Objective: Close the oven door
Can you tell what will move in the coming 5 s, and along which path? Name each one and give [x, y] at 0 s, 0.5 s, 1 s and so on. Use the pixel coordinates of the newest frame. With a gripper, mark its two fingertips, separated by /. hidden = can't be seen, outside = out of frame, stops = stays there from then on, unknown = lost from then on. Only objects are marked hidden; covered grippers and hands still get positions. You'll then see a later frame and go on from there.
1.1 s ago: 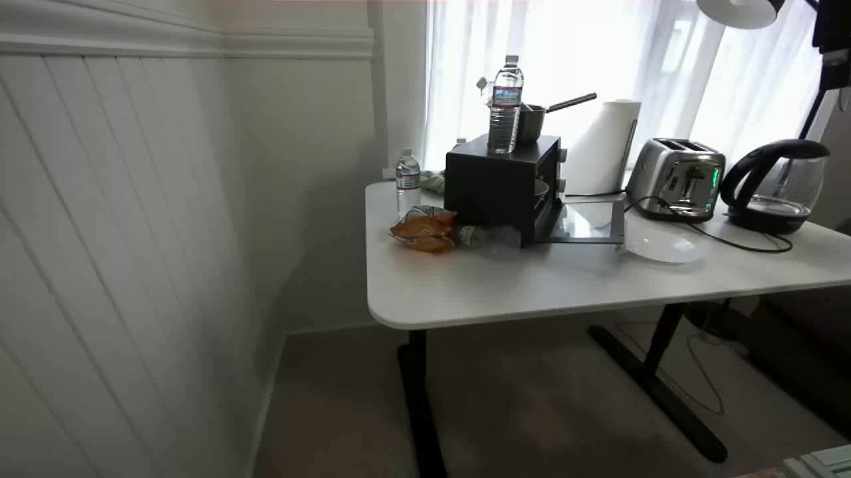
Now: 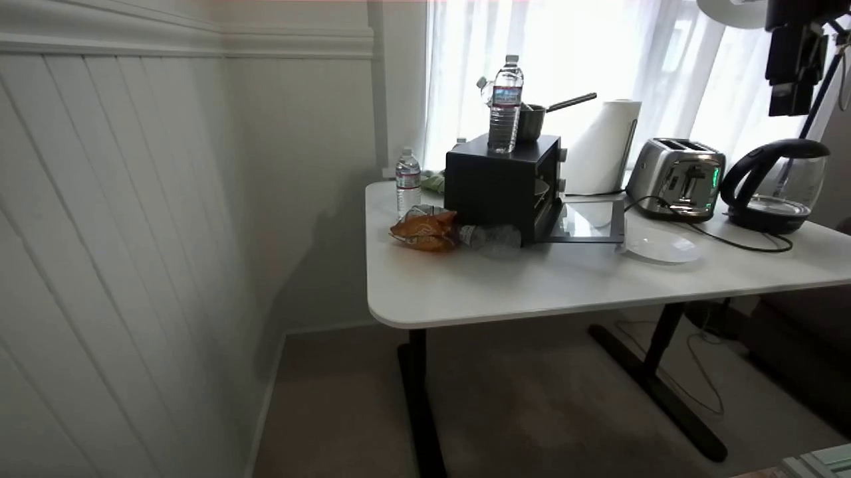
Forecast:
glass toaster oven door: [586, 223] [586, 223] [586, 223] [586, 223] [586, 223] [586, 223] [586, 223] [586, 223] [586, 223] [581, 213] [569, 206]
gripper: [798, 115]/[780, 116] [720, 151]/[716, 154] [698, 170]/[695, 175] [696, 186]/[694, 191] [675, 215]/[677, 221] [648, 219]/[653, 226] [636, 218]/[643, 225] [632, 220]/[641, 228] [627, 219]/[635, 227] [616, 200]/[623, 208] [601, 176]/[607, 182]

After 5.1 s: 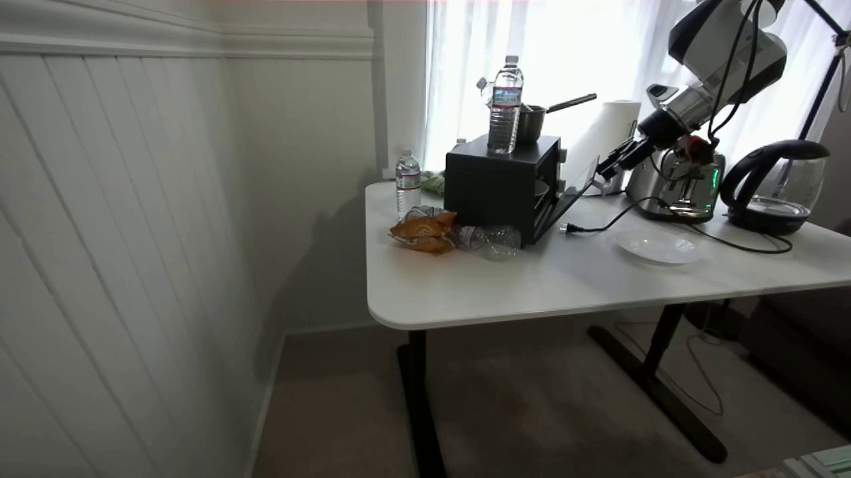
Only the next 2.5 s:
glass toaster oven door: [565, 204] [561, 202] [556, 198] [551, 193] stops
gripper: [599, 173]/[604, 179] [594, 169]/[598, 175] [592, 166]/[597, 172] [580, 152]/[590, 161] [575, 132]/[583, 142] [607, 117]/[602, 123]

